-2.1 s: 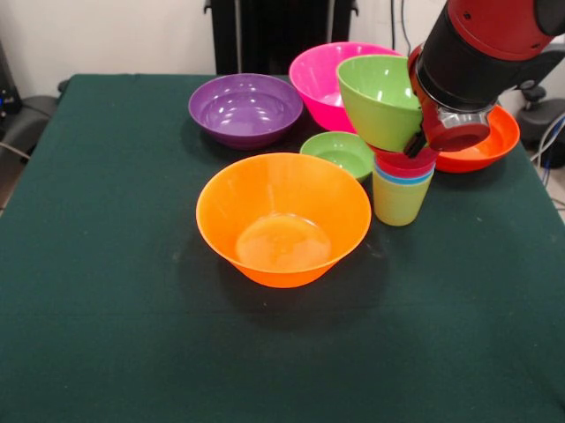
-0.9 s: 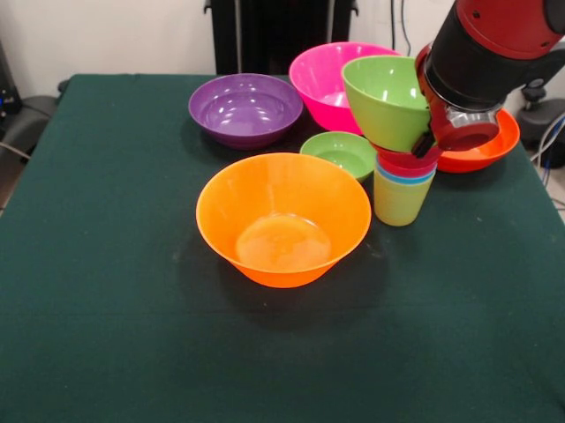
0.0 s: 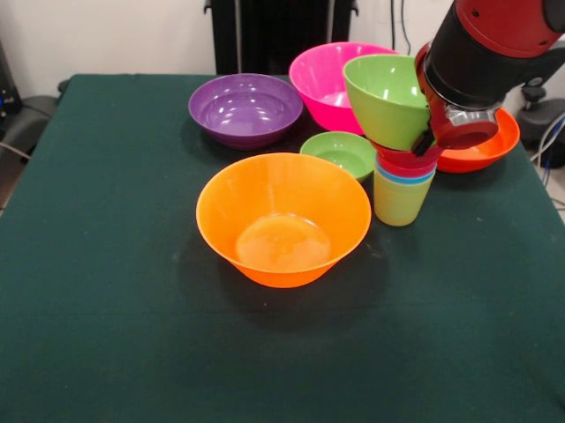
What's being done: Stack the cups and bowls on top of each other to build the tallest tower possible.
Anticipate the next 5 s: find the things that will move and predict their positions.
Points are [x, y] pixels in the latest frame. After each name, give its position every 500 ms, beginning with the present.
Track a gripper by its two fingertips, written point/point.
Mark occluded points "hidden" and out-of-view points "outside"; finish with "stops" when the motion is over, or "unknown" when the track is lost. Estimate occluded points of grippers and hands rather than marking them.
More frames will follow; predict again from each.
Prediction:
large green bowl: [408, 102] [408, 102] [412, 102] [420, 100] [422, 98] [419, 96] [420, 95] [433, 97] [425, 97] [421, 97] [418, 97]
small red bowl: [410, 138] [410, 138] [410, 138] [411, 137] [411, 137] [411, 137] [411, 137] [421, 134] [414, 135] [412, 136] [410, 133]
gripper: [413, 147]/[413, 147] [413, 146]/[413, 146] [417, 147]/[417, 147] [428, 143]/[428, 143] [429, 141]/[429, 141] [425, 140]/[425, 140] [422, 138]/[422, 138] [447, 136]/[447, 136] [462, 150]/[451, 120] [458, 147]/[447, 116] [428, 139]/[421, 109]

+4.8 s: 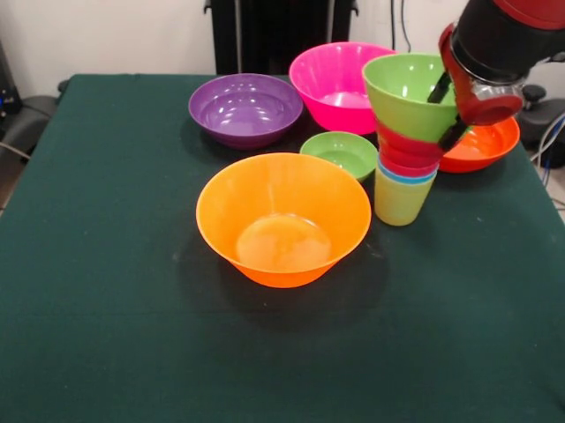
large green bowl: [428, 98] [422, 96] [423, 97] [421, 99] [421, 99] [421, 99] [419, 99] [415, 101] [422, 99] stops
small red bowl: [418, 136] [408, 131] [405, 132] [403, 135] [403, 135] [403, 135] [403, 135] [400, 137] [404, 135] stops
stack of colored cups: [405, 185] [398, 182] stops
gripper: [440, 143]/[431, 113] [404, 128]/[398, 98] [381, 126]/[378, 96] [381, 127]/[377, 97] [381, 125]/[377, 95] [377, 129]/[373, 99] [372, 127]/[368, 97] [369, 118]/[365, 88] [364, 114]/[361, 85] [369, 118]/[366, 88] [376, 115]/[371, 85]

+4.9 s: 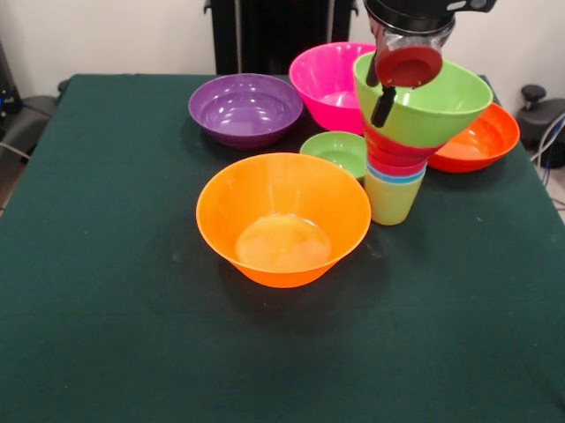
gripper: [374, 118]/[370, 88] [383, 89]/[378, 60] [389, 41]/[384, 13] [356, 10]/outside [291, 28]/[290, 3] [226, 63]/[229, 40] [211, 68]/[213, 45] [192, 83]/[193, 61] [186, 118]/[185, 97] [204, 125]/[200, 103] [214, 113]/[209, 94]

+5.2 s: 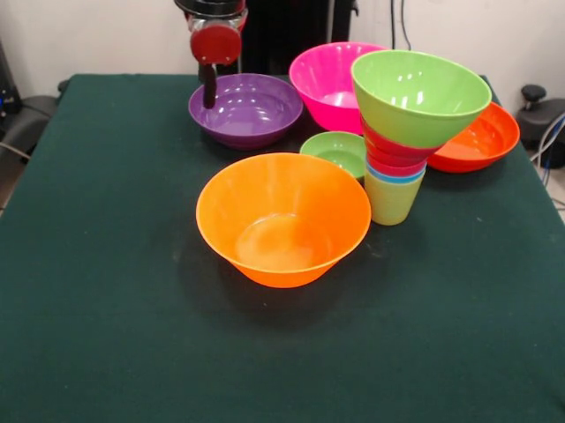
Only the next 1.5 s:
gripper: [207, 105]/[203, 86] [188, 99]/[184, 81] [189, 114]/[184, 96] [199, 120]/[193, 103]

